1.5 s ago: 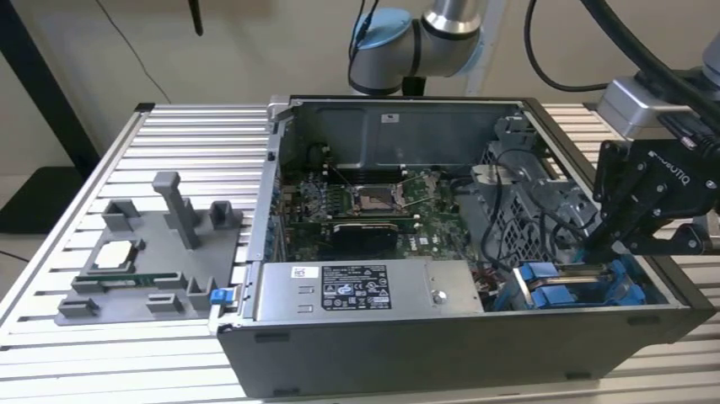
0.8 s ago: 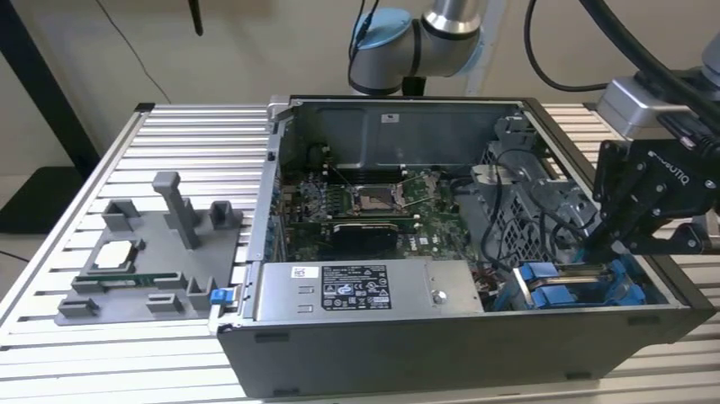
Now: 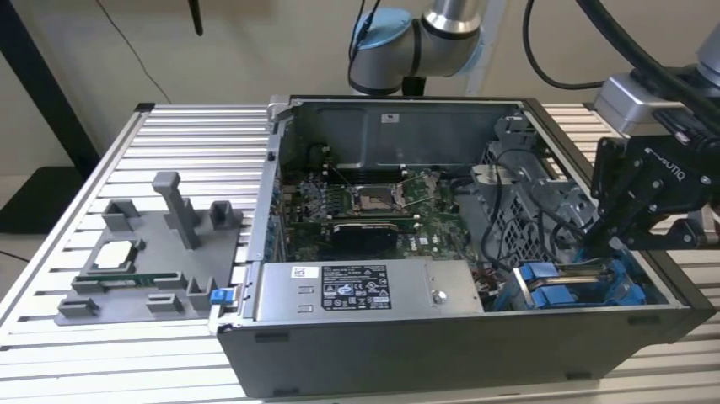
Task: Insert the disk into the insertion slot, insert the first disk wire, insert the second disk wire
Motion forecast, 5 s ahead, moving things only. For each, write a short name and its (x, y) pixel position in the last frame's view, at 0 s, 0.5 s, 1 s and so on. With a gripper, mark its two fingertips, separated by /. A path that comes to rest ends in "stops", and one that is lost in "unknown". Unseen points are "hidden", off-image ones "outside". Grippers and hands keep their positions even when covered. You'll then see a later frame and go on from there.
gripper: (597, 251)/(597, 251) (597, 250)/(597, 250) (597, 250)/(597, 250) (599, 251)/(599, 251) (601, 255)/(601, 255) (598, 256)/(598, 256) (597, 258)/(597, 258) (597, 259)/(597, 259) (596, 260)/(596, 260) stops

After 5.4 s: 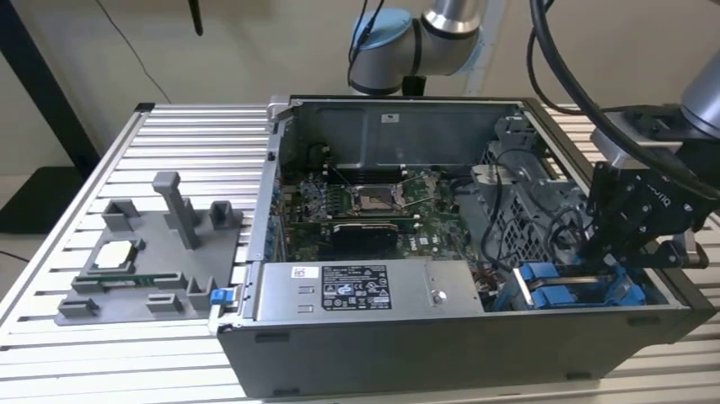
gripper: (580, 228)/(624, 296) (581, 228)/(624, 296) (582, 226)/(626, 294) (586, 220)/(631, 288) (591, 212)/(639, 280) (596, 204)/(646, 272) (600, 199)/(650, 268) (602, 196)/(654, 264) (604, 193)/(656, 261) stops

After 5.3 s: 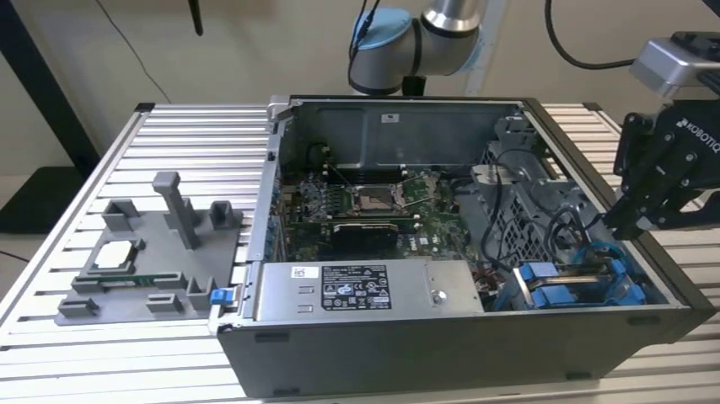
gripper: (605, 190)/(658, 259) (607, 188)/(660, 257) (612, 180)/(669, 248) (614, 179)/(670, 247) (617, 180)/(674, 248) (616, 183)/(673, 251) (616, 183)/(672, 251) (614, 186)/(670, 254) stops

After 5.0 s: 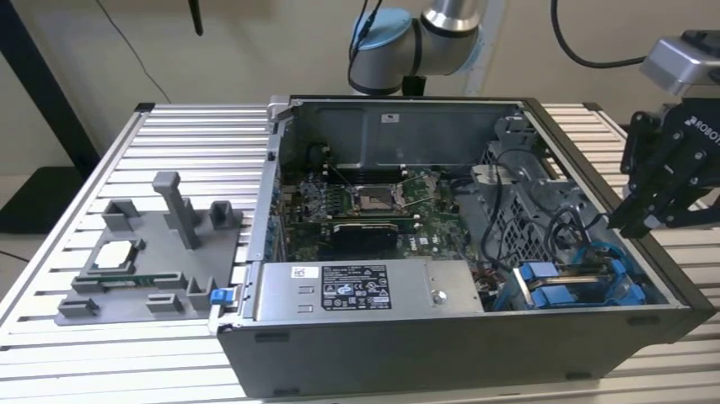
gripper: (612, 189)/(667, 257) (611, 190)/(666, 258) (611, 191)/(665, 259) (609, 193)/(663, 261) (609, 191)/(661, 259) (608, 186)/(657, 255) (609, 182)/(659, 251) (610, 180)/(659, 249) (610, 178)/(659, 247) (610, 179)/(658, 248) (609, 191)/(640, 238)

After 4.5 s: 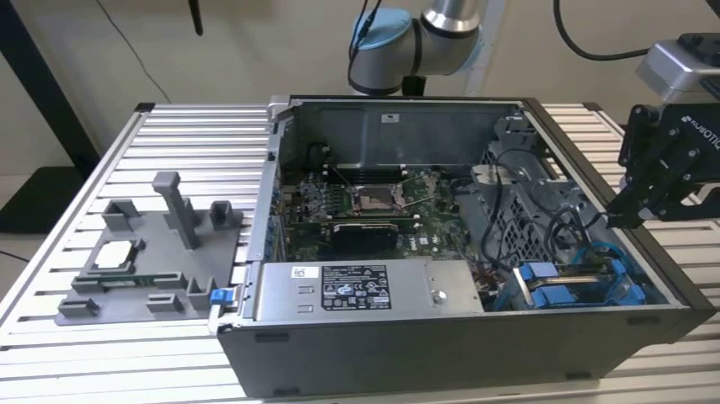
black disk cable: (578, 226) (578, 225) (577, 225) (576, 225) (575, 225) (572, 224) (569, 222) (566, 221) (564, 222) stops
gripper: (610, 179)/(658, 248) (609, 191)/(640, 238) (616, 219)/(616, 219) (616, 221)/(616, 221) (616, 221)/(616, 221) (617, 219)/(617, 219) (613, 215)/(613, 215) (598, 215)/(598, 215) (578, 215)/(578, 215) (562, 217)/(562, 217) (567, 226)/(567, 226)

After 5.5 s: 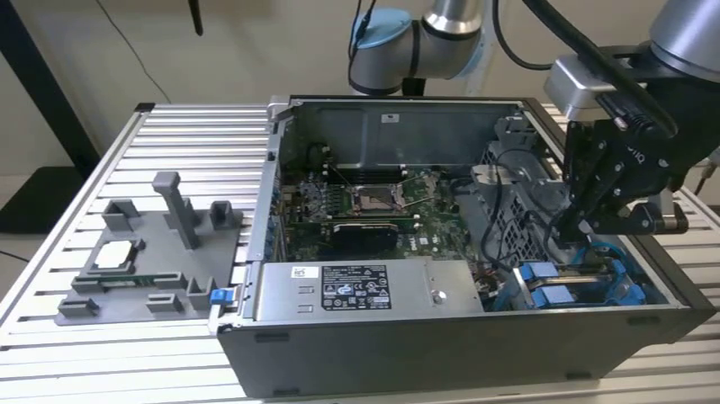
gripper: (569, 235)/(569, 235) (569, 239)/(569, 239) (569, 239)/(569, 239) (568, 240)/(568, 240) (566, 242)/(566, 242) (568, 245)/(568, 245) (571, 247)/(571, 247) stops

